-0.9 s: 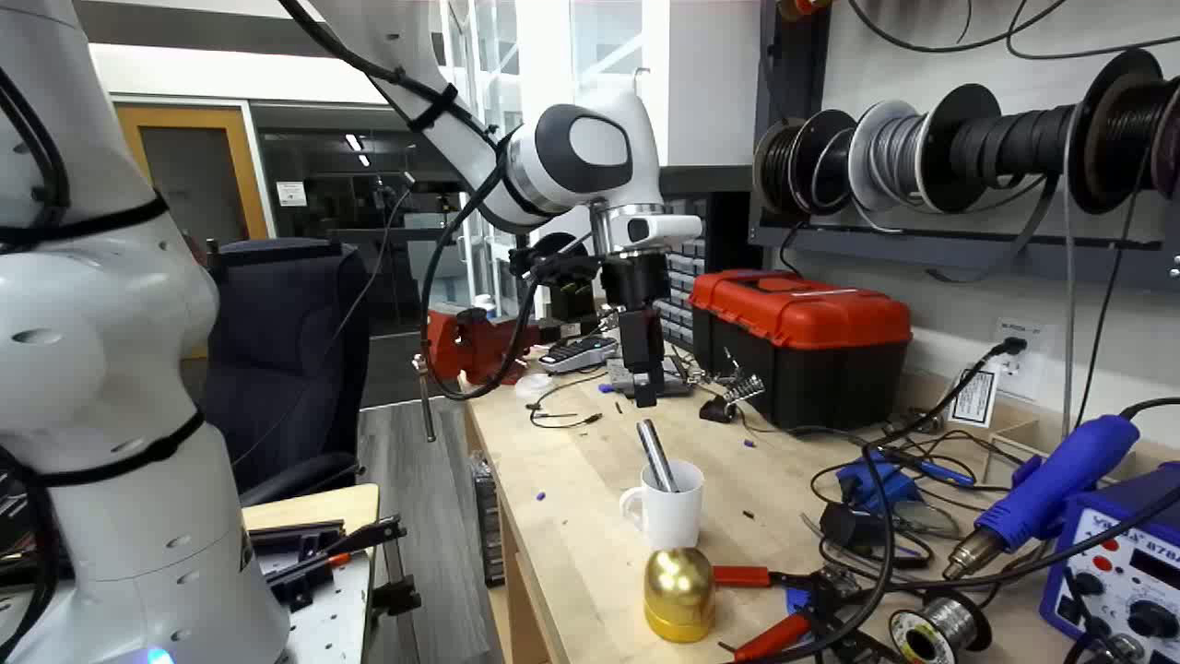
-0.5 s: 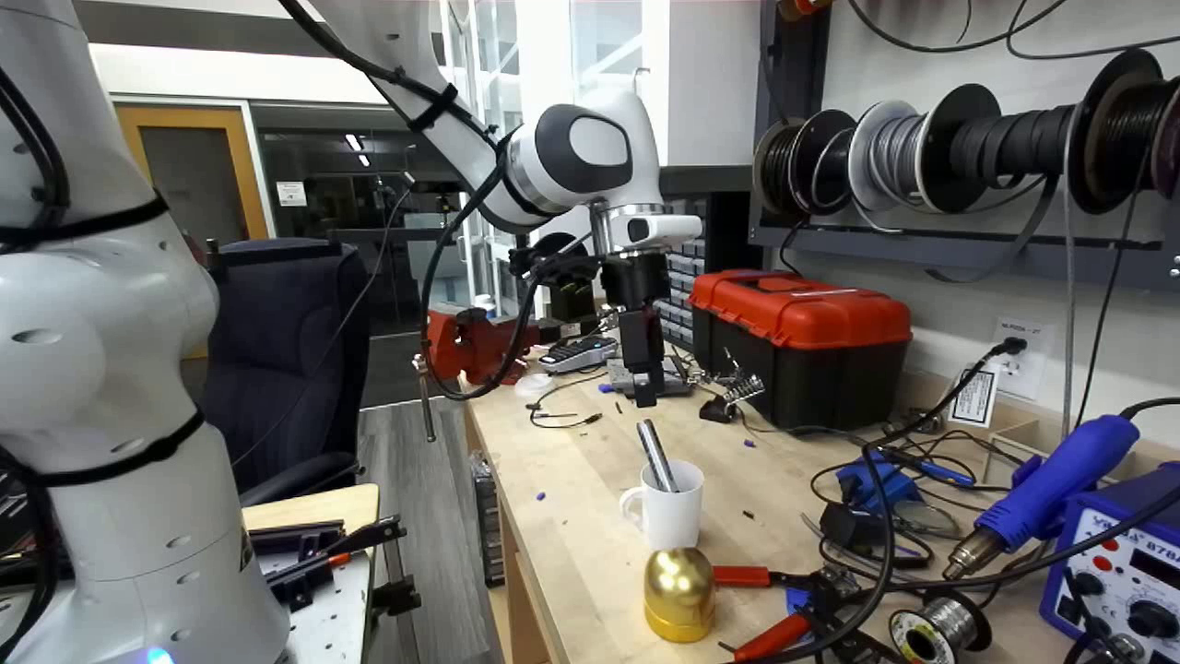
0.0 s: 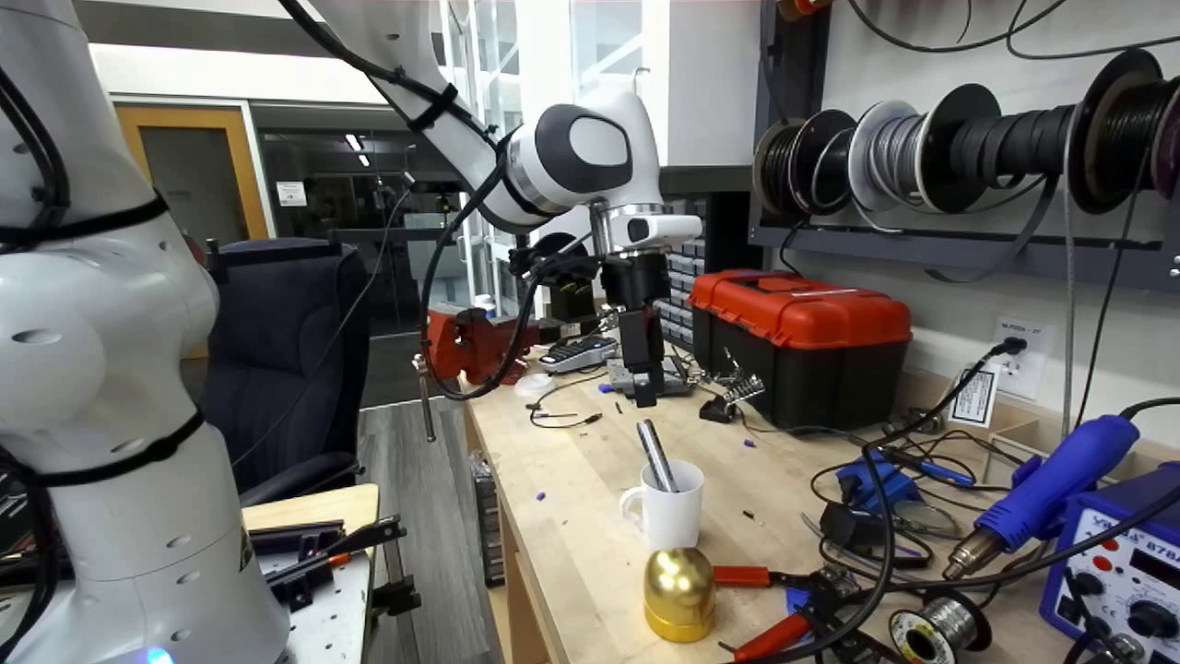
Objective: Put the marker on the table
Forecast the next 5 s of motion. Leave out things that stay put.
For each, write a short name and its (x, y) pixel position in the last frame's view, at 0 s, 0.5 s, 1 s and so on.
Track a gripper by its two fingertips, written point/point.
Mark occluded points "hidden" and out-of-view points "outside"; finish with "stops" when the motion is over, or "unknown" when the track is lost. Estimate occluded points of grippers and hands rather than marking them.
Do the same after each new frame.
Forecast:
grey marker with black cap: (662, 472) (662, 472) (662, 472) (662, 472) (662, 472) (662, 472) (664, 472) (667, 470) (667, 437) (667, 401) (665, 367)
gripper: (649, 405)/(657, 392) (647, 416)/(652, 403) (652, 455)/(651, 433) (657, 469)/(658, 442) (660, 468)/(661, 441) (658, 465)/(656, 439) (646, 472)/(645, 452) (641, 461)/(641, 456) (644, 448)/(644, 444) (645, 423)/(645, 420) (631, 354)/(630, 353)

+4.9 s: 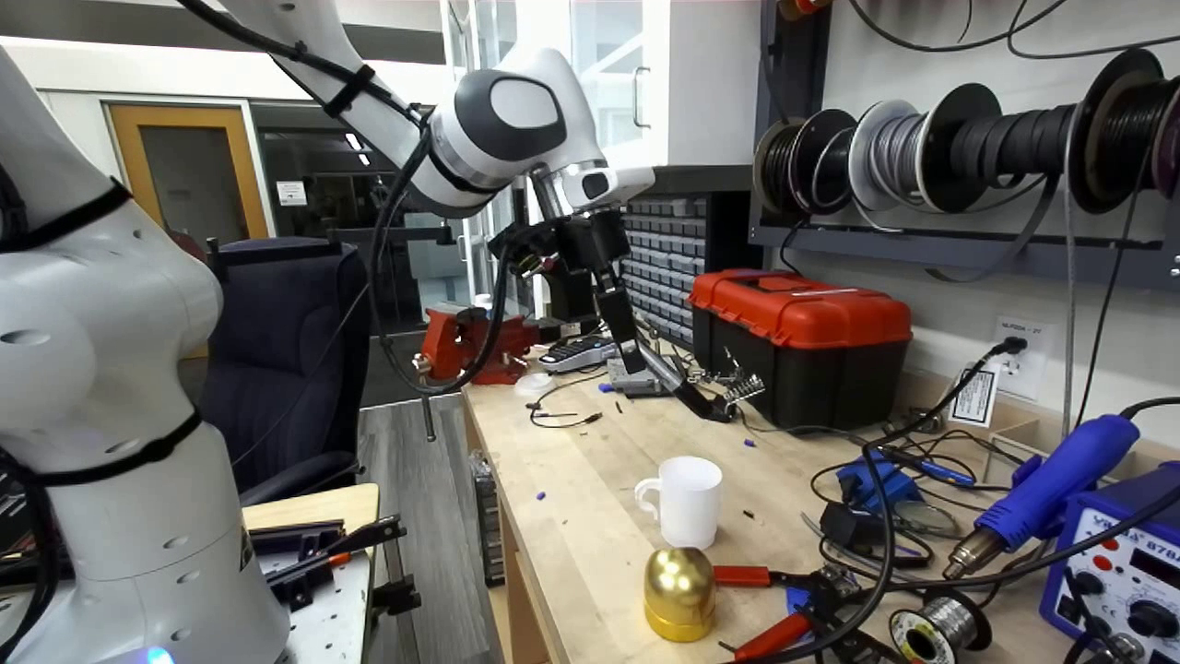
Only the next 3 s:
grey marker with black cap: (667, 374) (657, 347) (660, 362) (667, 387) (671, 418) (660, 468) (660, 465)
gripper: (637, 371)/(636, 369) (625, 335)/(623, 335) (643, 351)/(641, 352) (647, 387)/(643, 388) (654, 411)/(650, 412) (663, 415)/(648, 417) (677, 406)/(656, 409)

